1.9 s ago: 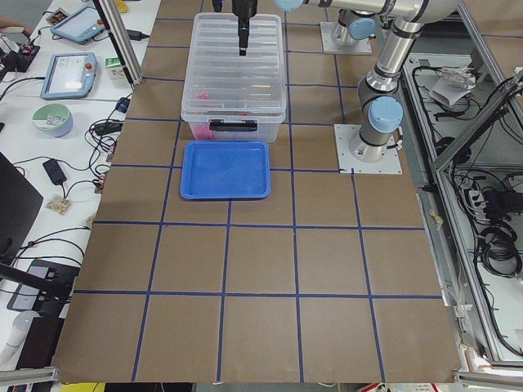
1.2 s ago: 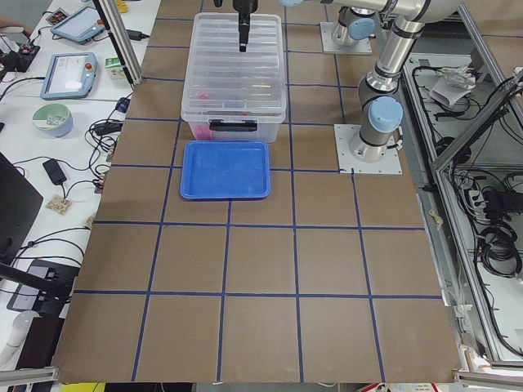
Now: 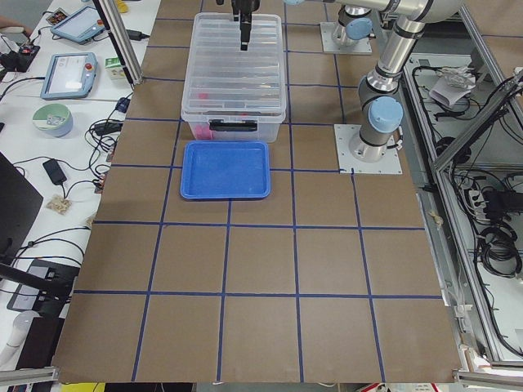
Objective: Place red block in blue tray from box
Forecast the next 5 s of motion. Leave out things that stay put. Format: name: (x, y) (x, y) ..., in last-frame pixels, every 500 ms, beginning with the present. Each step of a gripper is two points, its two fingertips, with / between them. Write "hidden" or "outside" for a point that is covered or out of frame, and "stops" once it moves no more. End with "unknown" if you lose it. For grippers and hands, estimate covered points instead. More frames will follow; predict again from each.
clear plastic box lid: (235, 64) (235, 55) (236, 49) (236, 44) (236, 40) (236, 37) stops
robot's left gripper: (244, 51)/(244, 34) (243, 50)/(243, 34) (244, 51)/(244, 35) (244, 55)/(244, 39) (242, 54)/(243, 38) (242, 53)/(242, 37) (242, 53)/(242, 37) (242, 53)/(242, 36) (242, 53)/(242, 36) (240, 57)/(240, 41) (236, 81)/(239, 65)
robot's right gripper: (236, 22)/(235, 12) (236, 17)/(235, 6) (235, 10)/outside (235, 6)/outside (234, 4)/outside (235, 2)/outside (235, 1)/outside outside outside outside outside

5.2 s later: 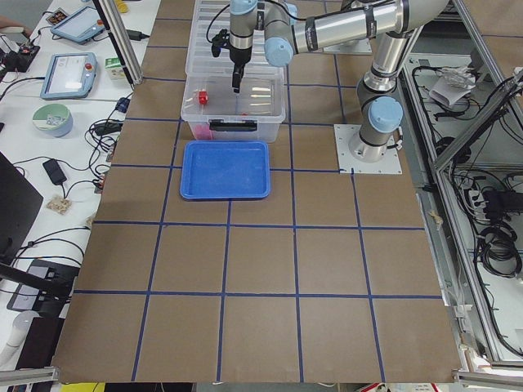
robot's left gripper: (237, 93)/(241, 77) (242, 106)/(245, 90) (245, 114)/(247, 98) (244, 118)/(246, 102) (244, 120)/(245, 103) (241, 123)/(242, 107) (241, 124)/(242, 107) (242, 125)/(241, 108) (245, 125)/(238, 110) (249, 124)/(237, 112) (250, 124)/(237, 113)

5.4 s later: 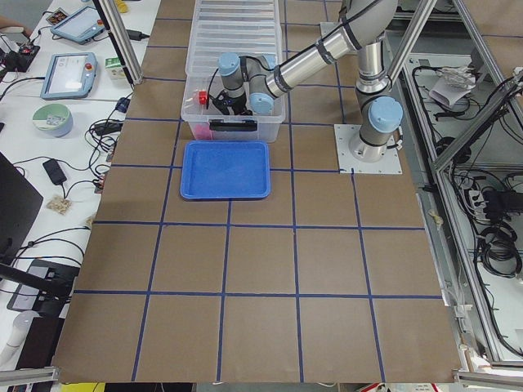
red block: hidden hidden hidden (238, 108) (234, 124) (230, 141) (229, 156) (230, 169) stops
robot's left gripper: (247, 125)/(237, 115) (244, 124)/(236, 117) (242, 117)/(238, 113) (241, 103)/(238, 98) (232, 111)/(232, 104) (228, 143)/(229, 135) (226, 166)/(227, 158) (230, 172)/(229, 164) (232, 172)/(231, 153) (230, 118)/(230, 100) (234, 77)/(233, 60)

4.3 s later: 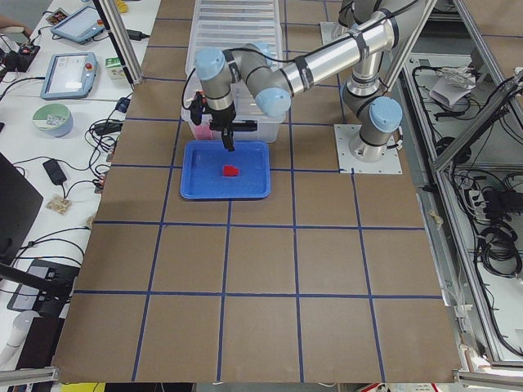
clear plastic box lid: (235, 34) (235, 34) (235, 34) (235, 34) (235, 34) (235, 34) (235, 34) (236, 36) (236, 40) (235, 50) (235, 59)
robot's left gripper: (232, 150)/(231, 130) (232, 89)/(231, 72) (236, 68)/(236, 52) (242, 63)/(243, 47) (245, 65)/(246, 49) (246, 68)/(246, 52) stops
robot's right gripper: outside outside outside outside outside outside outside outside (232, 1)/outside (231, 9)/outside (230, 15)/(232, 5)

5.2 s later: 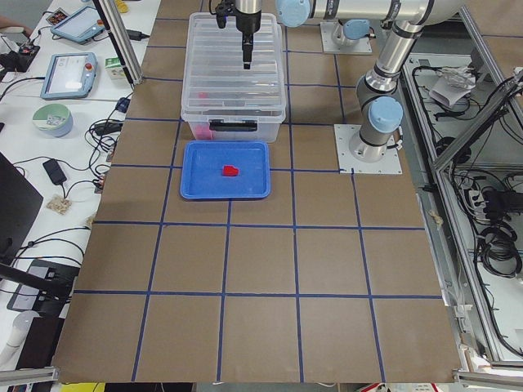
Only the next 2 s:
robot's right gripper: (230, 16)/(232, 6) (227, 2)/outside outside stops

